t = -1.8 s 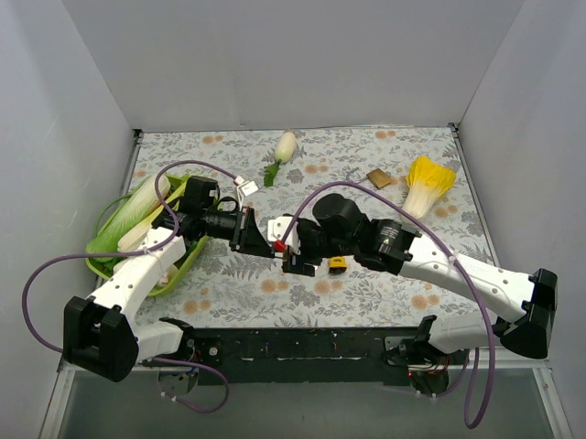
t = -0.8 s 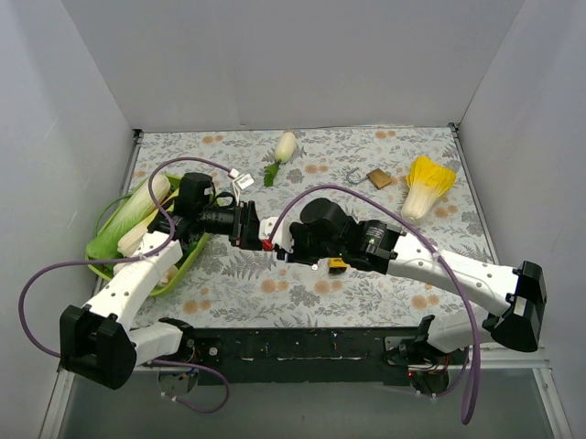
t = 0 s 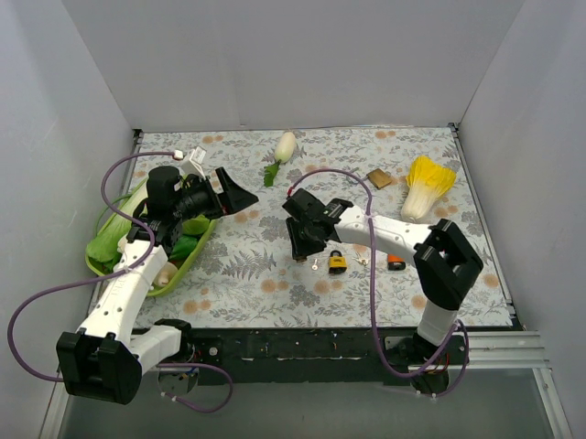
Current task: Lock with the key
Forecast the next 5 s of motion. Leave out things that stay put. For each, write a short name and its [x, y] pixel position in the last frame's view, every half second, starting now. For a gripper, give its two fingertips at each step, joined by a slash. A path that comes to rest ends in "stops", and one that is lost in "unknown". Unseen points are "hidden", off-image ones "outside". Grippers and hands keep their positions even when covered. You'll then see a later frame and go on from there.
large brass padlock: [372, 177] [372, 177] [372, 177] [372, 177] [372, 177] [372, 177] [371, 177] [371, 177] [370, 178] [367, 183] [359, 192]
robot's right gripper: [296, 256]/[305, 254] [295, 264]/[305, 264] [296, 266]/[310, 266] [282, 249]/[306, 247] [342, 172]/[365, 159] [374, 181]/[392, 170] [371, 188]/[387, 176] [372, 183]/[388, 171] [373, 183]/[389, 169] [375, 185]/[385, 175] [370, 199]/[380, 190]

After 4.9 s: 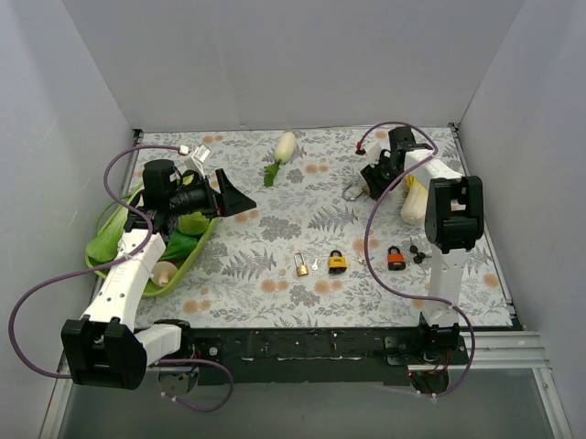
large brass padlock: [362, 189] [349, 195] [339, 197] [333, 207] [335, 210] [333, 206] [307, 186] [305, 203] [303, 225] [299, 228] [298, 233]
robot's left gripper: [238, 204]/[255, 202] [240, 205]/[257, 205] [269, 198]/[281, 221] [300, 201]/[311, 220] [310, 214]/[315, 223] [313, 215]/[314, 217] [296, 196]/[297, 197] [288, 215]/[289, 217] [287, 229]/[287, 232] [284, 231]/[284, 234] [284, 233]/[284, 236]
robot's right gripper: [372, 196]/[381, 187] [359, 198]/[370, 190] [347, 201]/[358, 195] [338, 207]/[348, 202] [336, 208]/[346, 204] [334, 206]/[345, 202] [350, 178]/[362, 165] [330, 229]/[328, 197] [311, 241]/[308, 226] [307, 237]/[306, 231] [305, 242]/[304, 236]

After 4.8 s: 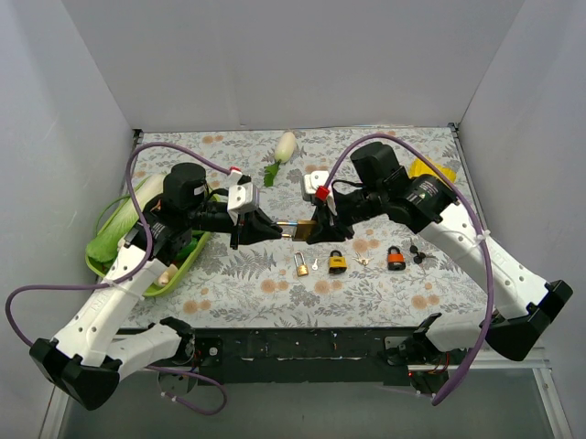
large brass padlock: [298, 230] [299, 237] [306, 250] [308, 254] [305, 252] [297, 242] [292, 237] [293, 238] [290, 236] [268, 209] [251, 181]
silver key of the large padlock: hidden hidden hidden hidden hidden hidden [313, 239] [313, 241] [314, 242] [328, 236] [304, 248]
robot's left gripper: [283, 232]/[283, 235] [288, 240]/[288, 242] [298, 253]/[298, 256] [302, 258]/[302, 260] [305, 257]/[305, 259] [286, 235]/[286, 238] [284, 240]/[285, 242] [285, 240]/[285, 242] [284, 239]/[284, 242] [261, 211]/[262, 213] [247, 184]/[248, 184]
robot's right gripper: [305, 241]/[304, 234] [306, 247]/[305, 241] [313, 260]/[312, 254] [313, 266]/[313, 260] [313, 269]/[313, 264] [308, 250]/[307, 226] [317, 244]/[317, 232] [313, 244]/[313, 237] [315, 241]/[315, 241] [334, 237]/[334, 237] [298, 257]/[298, 257]

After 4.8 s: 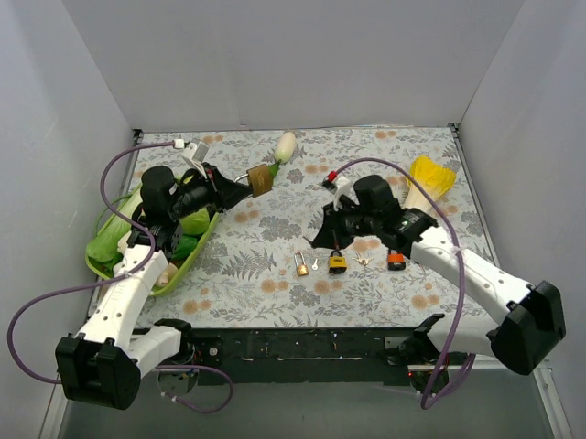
large brass padlock: [255, 181] [242, 180] [234, 180] [234, 182] [239, 196] [246, 219] [254, 240] [255, 244] [259, 249] [266, 228] [269, 211]
silver key of the large padlock: [309, 241] [294, 259] [284, 269] stops
robot's left gripper: [250, 187]/[252, 187] [239, 187]/[240, 187] [231, 188]/[233, 188] [231, 188]/[233, 188] [237, 199]/[239, 200] [243, 229]/[243, 231] [247, 242]/[247, 243] [249, 244]/[249, 246] [252, 238]/[253, 245] [234, 195]/[252, 191] [248, 199]/[262, 178]
robot's right gripper: [313, 243]/[313, 243] [292, 271]/[292, 271] [285, 270]/[285, 270] [280, 269]/[289, 270] [265, 245]/[279, 241] [294, 223]/[300, 199] [273, 251]/[272, 229] [263, 255]/[262, 244] [263, 249]/[263, 248] [287, 216]/[289, 215] [270, 216]/[273, 215]

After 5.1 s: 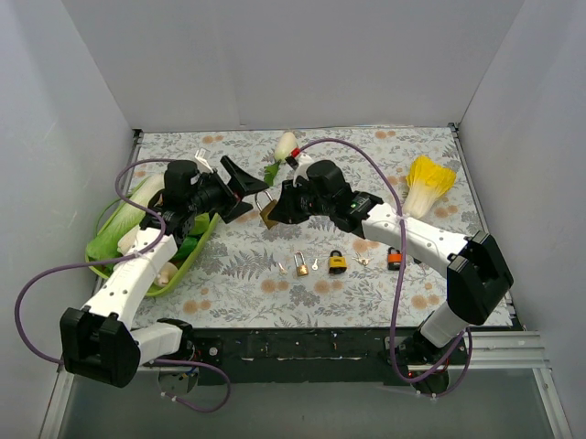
large brass padlock: [268, 211] [267, 211] [264, 212] [261, 220] [259, 238] [259, 258] stops
robot's left gripper: [251, 205]/[266, 184] [255, 211]/[271, 191] [259, 214]/[273, 197] [260, 215]/[272, 200] [257, 227]/[270, 212] [252, 264]/[270, 252] [248, 269]/[269, 261] [250, 265]/[271, 259] [250, 263]/[271, 258] [247, 259]/[276, 252] [255, 192]/[287, 189]
robot's right gripper: [271, 215]/[273, 214] [270, 214]/[272, 213] [266, 214]/[269, 214] [264, 215]/[267, 215] [260, 218]/[274, 214] [296, 214]/[314, 203] [317, 220]/[335, 210] [324, 224]/[341, 215] [325, 222]/[343, 214] [326, 221]/[343, 213] [366, 189]/[390, 182]

